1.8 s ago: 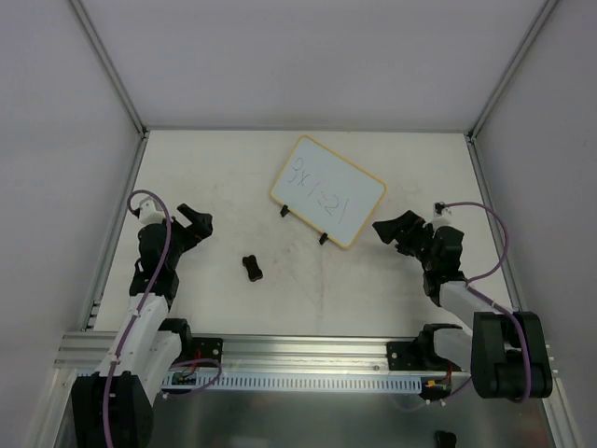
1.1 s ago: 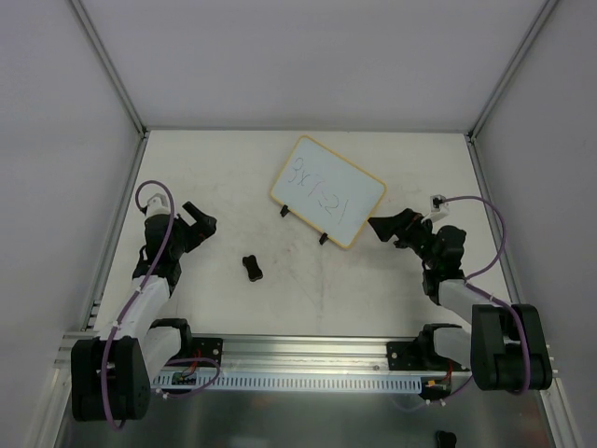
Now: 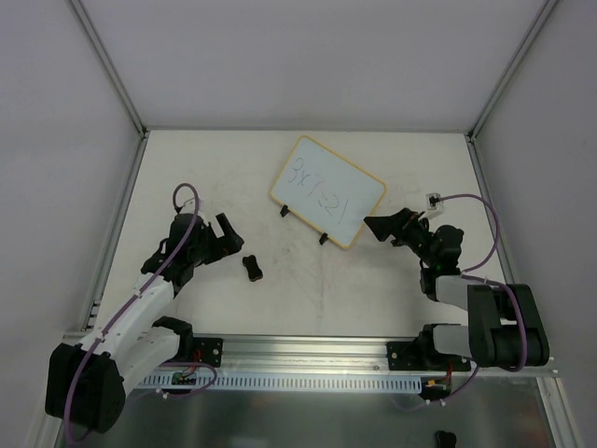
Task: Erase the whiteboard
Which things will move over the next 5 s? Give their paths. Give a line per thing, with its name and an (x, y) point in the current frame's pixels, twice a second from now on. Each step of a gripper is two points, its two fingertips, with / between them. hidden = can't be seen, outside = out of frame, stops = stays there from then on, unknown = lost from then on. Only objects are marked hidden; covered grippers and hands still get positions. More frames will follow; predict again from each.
small black eraser: (253, 268) (253, 268) (253, 268) (253, 268) (253, 268) (250, 269) (246, 264) (240, 236) (250, 211) (258, 196) (261, 194)
robot's left gripper: (218, 250)/(244, 241) (235, 270)/(264, 264) (234, 269)/(264, 262) (240, 269)/(268, 263) (245, 267)/(267, 262) (249, 268)/(258, 266) (247, 259)/(252, 259) (241, 233)/(245, 232) (253, 197)/(257, 197) (260, 190)/(264, 190) (263, 191)/(267, 191)
robot's right gripper: (366, 217)/(380, 219) (365, 216)/(377, 217) (364, 217)/(376, 218) (363, 218)/(375, 218) (363, 217)/(375, 218) (363, 218)/(374, 218) (364, 218)/(375, 218) (367, 212)/(377, 215) (367, 203)/(376, 207) (366, 201)/(371, 204) (362, 208)/(366, 209)

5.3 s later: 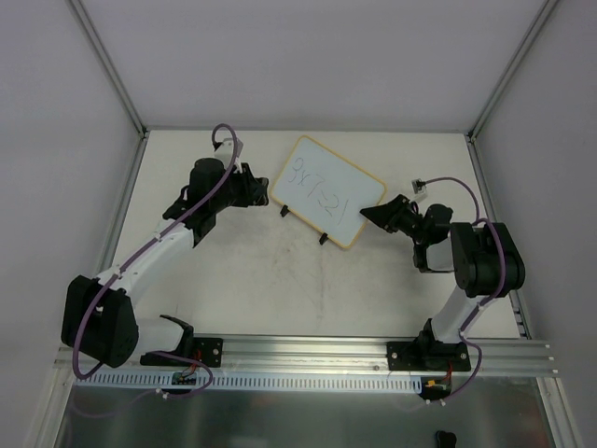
small black eraser: (260, 191) (269, 184) (272, 179) (275, 174) (285, 168) (296, 159) (294, 159) (300, 166) (327, 191) (333, 198) (306, 179)
robot's left gripper: (262, 188)/(265, 188) (272, 181)/(275, 181) (274, 175)/(277, 176) (276, 169)/(279, 171) (285, 163)/(288, 164) (296, 153)/(299, 155) (296, 153)/(300, 155) (302, 159)/(305, 161) (330, 186)/(333, 189) (335, 191)/(338, 194) (295, 166)/(298, 167)

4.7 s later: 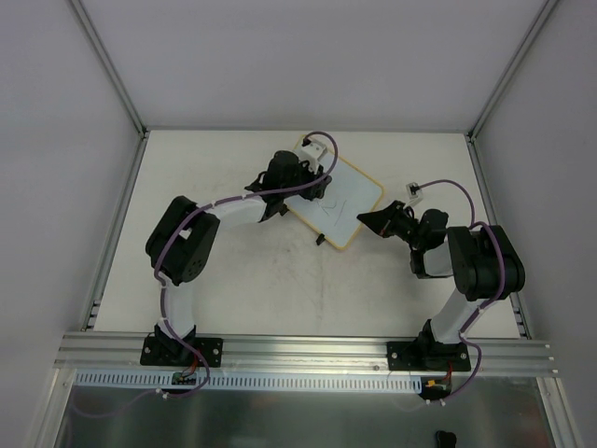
small black eraser: (322, 188) (296, 173) (301, 179) (316, 188) (342, 207) (349, 213) (326, 192) (297, 168) (293, 158) (303, 158) (319, 163)
robot's left gripper: (322, 181)/(325, 183) (292, 165)/(295, 166) (298, 175)/(301, 176) (320, 184)/(323, 186) (349, 205)/(352, 208) (355, 212)/(358, 214) (326, 188)/(329, 189) (290, 159)/(293, 159) (293, 151)/(296, 152) (306, 154)/(309, 155) (327, 161)/(330, 162)

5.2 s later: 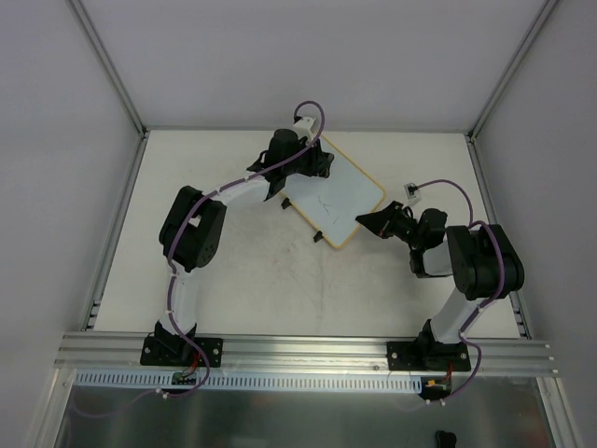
small black eraser: (326, 165) (301, 167) (290, 177) (290, 183) (294, 181) (288, 179) (271, 174) (287, 167) (297, 148) (305, 137) (312, 137)
robot's left gripper: (328, 162)/(331, 163) (302, 163)/(305, 163) (291, 173)/(294, 173) (289, 180)/(292, 180) (303, 179)/(306, 178) (290, 176)/(293, 175) (272, 171)/(275, 170) (289, 164)/(292, 163) (300, 144)/(303, 144) (309, 132)/(312, 132) (313, 132)/(316, 133)

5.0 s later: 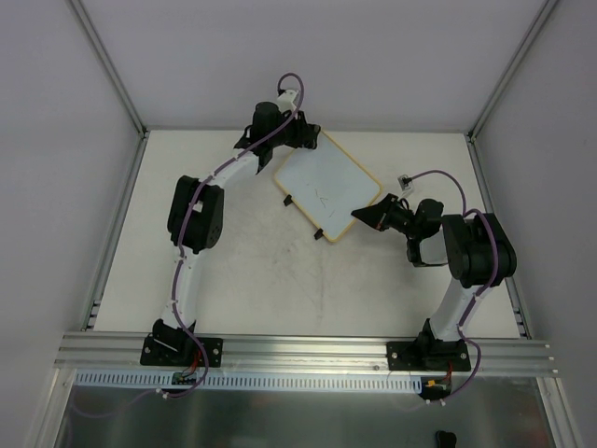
small black eraser: (312, 137) (305, 142) (298, 165) (301, 158) (301, 161) (299, 186) (307, 190) (334, 206) (345, 216) (334, 223) (325, 220)
robot's left gripper: (313, 132)/(316, 133) (307, 137)/(310, 138) (300, 161)/(303, 162) (309, 141)/(312, 141) (305, 158)/(308, 159) (302, 184)/(305, 185) (312, 189)/(315, 190) (339, 206)/(342, 207) (349, 216)/(352, 218) (333, 220)/(336, 221) (325, 216)/(327, 216)

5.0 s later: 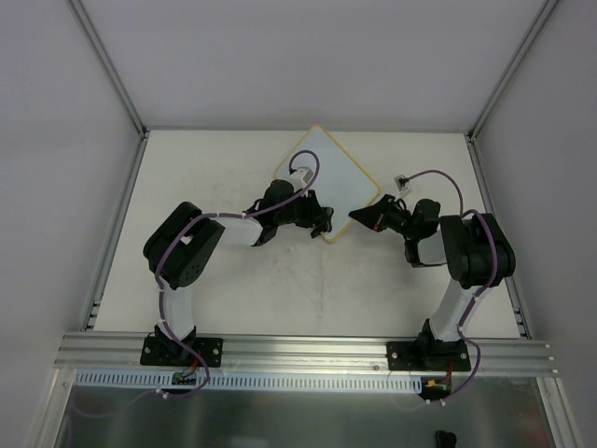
yellow-framed whiteboard: (327, 183) (328, 183) (332, 182) (332, 181) (328, 183) (325, 184) (317, 187) stops
small black eraser: (326, 220) (309, 199) (316, 198) (336, 214) (313, 222) (268, 231) (254, 248) stops
robot's left gripper: (325, 216)/(327, 216) (311, 196)/(314, 195) (317, 195)/(320, 194) (336, 207)/(339, 207) (321, 227)/(325, 227) (264, 219)/(268, 218) (254, 245)/(257, 243) (247, 250)/(252, 247) (247, 246)/(263, 237) (244, 252)/(260, 244) (240, 254)/(262, 244)
robot's right gripper: (350, 213)/(350, 213) (349, 214)/(349, 214) (351, 212)/(351, 212) (351, 212)/(352, 212) (350, 214)/(350, 214) (349, 213)/(349, 213) (344, 214)/(344, 214) (344, 215)/(344, 215) (344, 215)/(344, 215) (342, 219)/(344, 219) (344, 223)/(349, 223)

